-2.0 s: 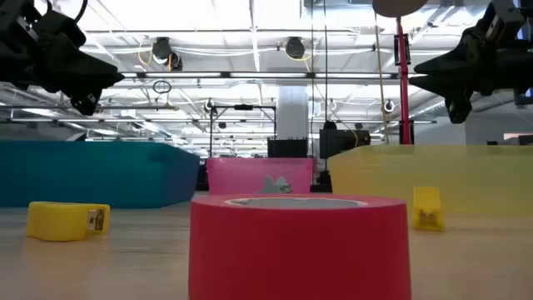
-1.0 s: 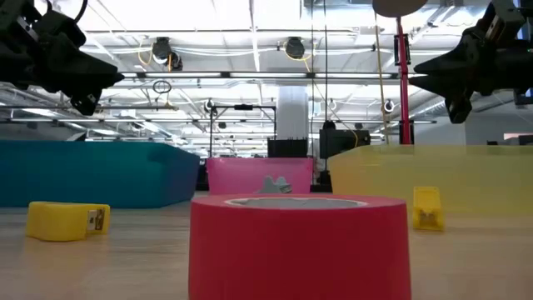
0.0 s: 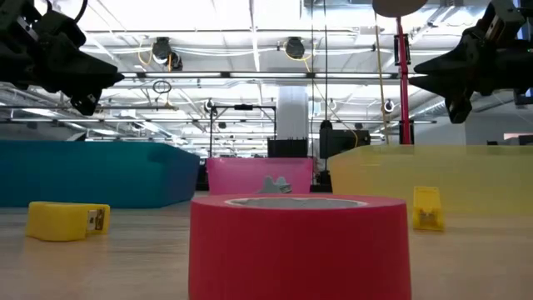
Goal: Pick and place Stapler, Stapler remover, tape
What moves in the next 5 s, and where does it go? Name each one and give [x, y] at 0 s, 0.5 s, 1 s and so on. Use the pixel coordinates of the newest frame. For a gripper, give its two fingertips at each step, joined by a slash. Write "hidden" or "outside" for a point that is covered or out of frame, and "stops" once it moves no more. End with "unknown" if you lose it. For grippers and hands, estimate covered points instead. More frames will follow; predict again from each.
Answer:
robot's left gripper: [123, 77]/[119, 71] [123, 77]/[119, 71] [128, 73]/[124, 67] [131, 34]/[128, 26] stops
robot's right gripper: [411, 74]/[409, 83] [410, 68]/[408, 77] [412, 48]/[409, 58] [422, 23]/[415, 35] outside outside outside outside outside outside outside

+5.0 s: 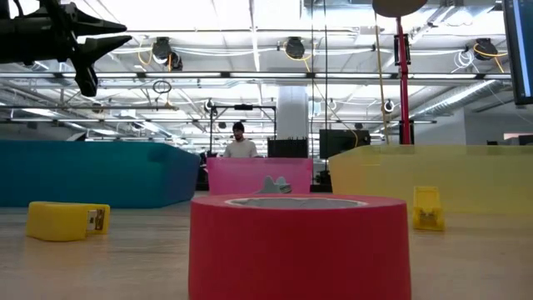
robot's left gripper: [131, 34]/[128, 26] [131, 36]/[128, 27] [131, 36]/[128, 27] [131, 35]/[128, 27] [130, 32]/[128, 24] [133, 11]/[130, 3] outside outside [252, 6]/outside [251, 15]/[253, 7] [249, 23]/outside
robot's right gripper: outside outside outside outside outside outside outside [272, 21]/[273, 24] [272, 27]/[273, 30] stops

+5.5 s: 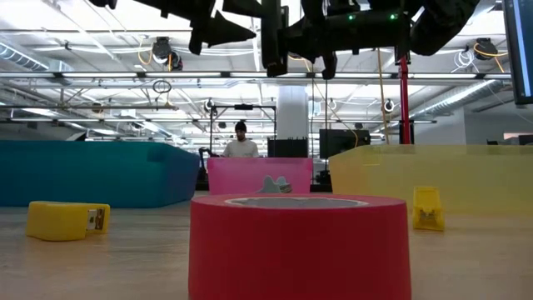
black stapler: [275, 33] [276, 32] [276, 25] [276, 24] [275, 22] [273, 20] [272, 16] stops
robot's left gripper: [257, 31]/[268, 10] [255, 31]/[267, 10] [269, 34]/[283, 15] [274, 35]/[285, 23] [273, 34]/[283, 23] [268, 33]/[278, 23] [266, 27]/[276, 18] [266, 23]/[275, 13] [266, 24]/[276, 14] stops
robot's right gripper: [275, 39]/[276, 42] [277, 37]/[278, 40] [275, 27]/[277, 30] [277, 27]/[278, 30] [274, 24]/[278, 31] [271, 14]/[278, 30] [274, 2]/[281, 20] outside/[283, 23] stops

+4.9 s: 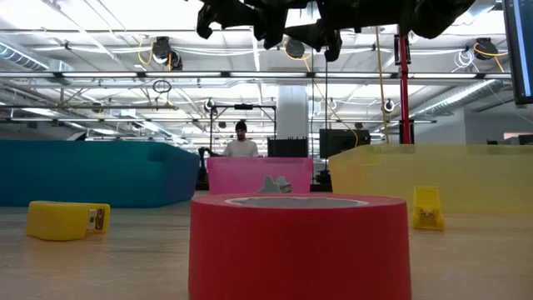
black stapler: [272, 13] [272, 13] [272, 13] [263, 38] [233, 41] [174, 72] [114, 103] hidden hidden hidden hidden
robot's left gripper: [266, 28]/[276, 18] [266, 28]/[276, 19] [265, 31]/[275, 22] [259, 48]/[269, 40] [224, 54]/[232, 46] [139, 101]/[142, 95] [87, 111]/[79, 107] [58, 148]/[44, 146] [43, 176]/[25, 175] [50, 179]/[20, 178] [48, 139]/[25, 131]
robot's right gripper: outside/[283, 20] outside/[288, 21] outside/[288, 20] outside outside outside outside stops

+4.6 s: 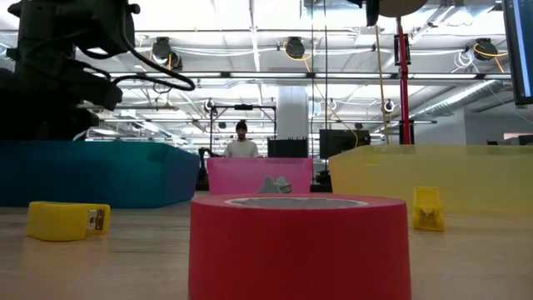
robot's left gripper: [50, 175]/[20, 174] [50, 125]/[30, 114] [147, 69]/[148, 44] [200, 29]/[203, 1] [201, 33]/[204, 7] [206, 31]/[210, 6] [206, 29]/[208, 2] [206, 28]/[207, 0] [206, 28]/[207, 0] [206, 28]/outside [208, 25]/outside
robot's right gripper: outside outside [332, 61]/[332, 61] [350, 121]/[349, 119] [373, 156]/[363, 150] [371, 171]/[360, 165] [373, 182]/[360, 176] [375, 186]/[362, 180] [371, 186]/[359, 181] [369, 177]/[357, 172] [364, 177]/[352, 171]

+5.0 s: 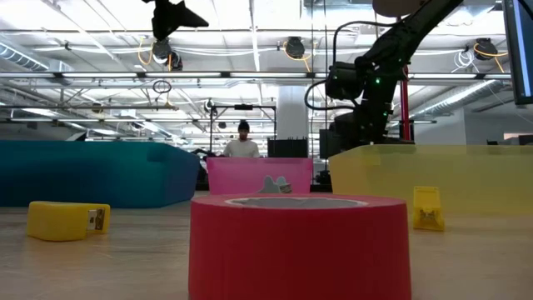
black stapler: hidden hidden hidden [350, 131] [323, 75] [310, 54] [298, 65] [288, 55] [285, 54] [274, 59] [268, 66]
robot's left gripper: [208, 25]/outside [210, 20]/outside [210, 20]/outside [216, 11]/outside outside outside outside [252, 33]/[256, 14] [266, 41]/[273, 14] [271, 46]/[278, 22] [267, 50]/[272, 29]
robot's right gripper: [364, 177]/[352, 171] [367, 188]/[355, 183] [366, 186]/[359, 182] [362, 149]/[357, 144] [329, 81]/[326, 81] [321, 63]/[318, 65] [315, 76]/[309, 79] [304, 65]/[300, 70] [301, 63]/[297, 68] [291, 68]/[287, 74] [286, 76]/[283, 81]

